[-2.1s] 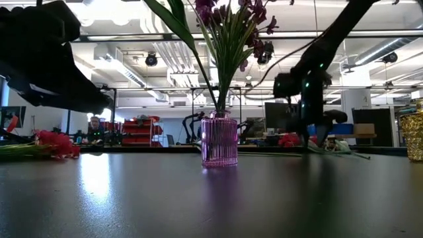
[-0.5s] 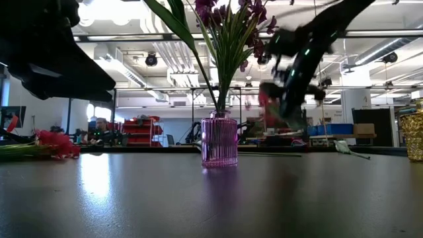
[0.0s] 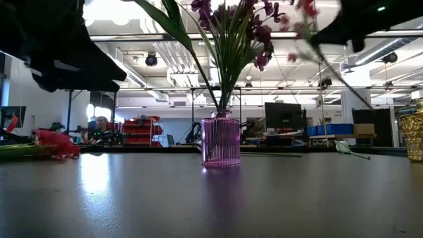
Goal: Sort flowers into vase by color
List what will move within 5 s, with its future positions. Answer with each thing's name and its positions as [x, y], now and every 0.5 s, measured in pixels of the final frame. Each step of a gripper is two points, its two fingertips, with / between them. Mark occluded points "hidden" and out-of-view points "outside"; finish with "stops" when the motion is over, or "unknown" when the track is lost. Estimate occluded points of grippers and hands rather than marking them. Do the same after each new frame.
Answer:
red flower bunch: [314, 43] [352, 32] [355, 31] [359, 30] [364, 32] [371, 36] [366, 38] stops
left gripper: [126, 76]/[119, 89] [138, 52]/[130, 65] [142, 47]/[133, 59] [146, 42]/[137, 52] [146, 48]/[135, 55] [142, 59]/[130, 64] [141, 62]/[130, 65] [135, 69]/[125, 71] [122, 83]/[114, 85] [115, 95]/[108, 98] [112, 107]/[105, 110]
right gripper: [310, 40]/[314, 44] [340, 2]/[344, 5] [346, 7]/[351, 11] [352, 11]/[358, 16] [367, 14]/[371, 19] [386, 15]/[390, 21] [356, 15]/[365, 17] [333, 39]/[344, 38] [318, 99]/[330, 97] [318, 130]/[329, 127] [328, 141]/[338, 138]

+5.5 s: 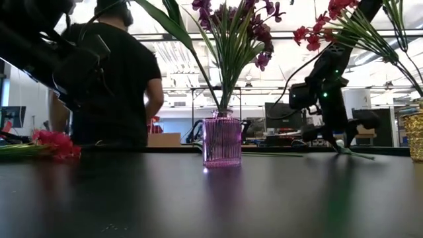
pale blue flower: [350, 150] [333, 87] [343, 43] [373, 32] [377, 33] [390, 23] [390, 23] [389, 30] [389, 37] [391, 40] [389, 41]
left gripper: [109, 119]/[102, 123] [124, 116]/[117, 121] [133, 107]/[127, 115] [136, 102]/[131, 111] [143, 91]/[137, 104] [147, 88]/[139, 99] [147, 87]/[139, 99] [134, 89]/[127, 100] [121, 90]/[116, 100] [110, 85]/[106, 93] [107, 87]/[102, 92]
right gripper: [338, 151]/[346, 149] [329, 90]/[334, 88] [336, 35]/[342, 34] [364, 5]/[369, 4] [367, 19]/[372, 17] [375, 10]/[381, 8] [374, 12]/[379, 11] [378, 13]/[385, 16] [380, 13]/[390, 18] [362, 10]/[376, 11] [292, 25]/[306, 22]

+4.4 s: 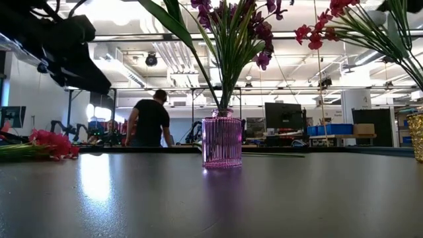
pale blue flower: [391, 40] [389, 41] [389, 41] [385, 40] [382, 40] [383, 40] [384, 40] stops
long-stemmed white flower: [246, 152] [246, 152] [246, 152] [246, 152] [246, 152] [256, 151] [271, 151] [274, 151] [267, 113] [252, 56] hidden
left gripper: [111, 85]/[107, 93] [106, 86]/[100, 91] [110, 89]/[106, 99] [117, 93]/[115, 102] [120, 95]/[119, 105] [120, 95]/[119, 105] [121, 94]/[120, 104] [124, 92]/[121, 102] [127, 87]/[124, 98] [130, 81]/[127, 93] [133, 77]/[130, 88]
right gripper: [377, 9]/[390, 12] [303, 11]/[319, 7] [247, 85]/[257, 85] [235, 126]/[247, 128] [233, 151]/[243, 151] [246, 150]/[259, 151] [258, 147]/[278, 149] [254, 151]/[264, 151] [250, 110]/[255, 111] [247, 46]/[252, 48] outside

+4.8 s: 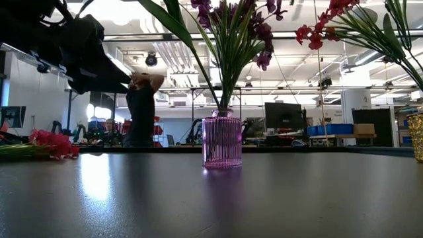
red flower bunch: [364, 36] [364, 36] [370, 32] [377, 28] [371, 31] [365, 35] [362, 38] [366, 37] [370, 40] [374, 38] [378, 34]
pale blue flower: [386, 40] [386, 40] [388, 36] [390, 32] [388, 34] [386, 37] [385, 40] [387, 40] [397, 38] [379, 33] [377, 25]
left gripper: [132, 80]/[128, 91] [135, 71]/[132, 84] [137, 67]/[133, 80] [139, 63]/[134, 76] [139, 63]/[134, 76] [139, 63]/[134, 77] [139, 63]/[134, 77] [139, 63]/[134, 77] [127, 57]/[126, 73] [94, 86]/[88, 99] [74, 113]/[64, 119]
right gripper: outside outside outside outside outside [397, 9]/[403, 8] [395, 21]/[403, 21] [395, 25]/[406, 25] [405, 34]/[418, 34] [391, 15]/[410, 27] [393, 10]/[411, 23]

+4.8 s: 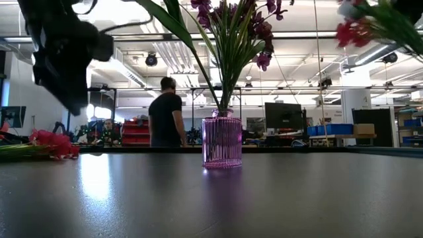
pink flower bunch: [41, 146] [41, 146] [41, 146] [41, 146] [40, 148] [61, 132] [137, 23] hidden hidden hidden hidden
left gripper: [86, 106]/[77, 116] [56, 123]/[45, 123] [26, 140]/[13, 130] [14, 153]/[0, 138] [12, 157]/[2, 150] [53, 134]/[48, 133] [141, 9]/[135, 7] outside outside outside outside

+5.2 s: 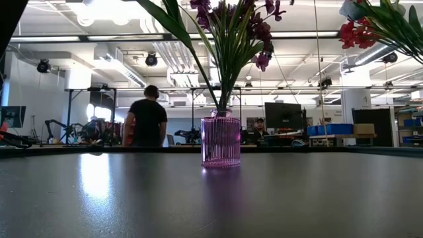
red flower bunch: [380, 33] [380, 33] [380, 33] [380, 34] [377, 34] [373, 34] [371, 32] [372, 30] [369, 30] stops
pale blue flower: [376, 24] [376, 24] [376, 24] [376, 24] [377, 23] [379, 21] stops
pink flower bunch: hidden hidden hidden hidden hidden [408, 21] [403, 33] [402, 33] [403, 23] [402, 24] [401, 28]

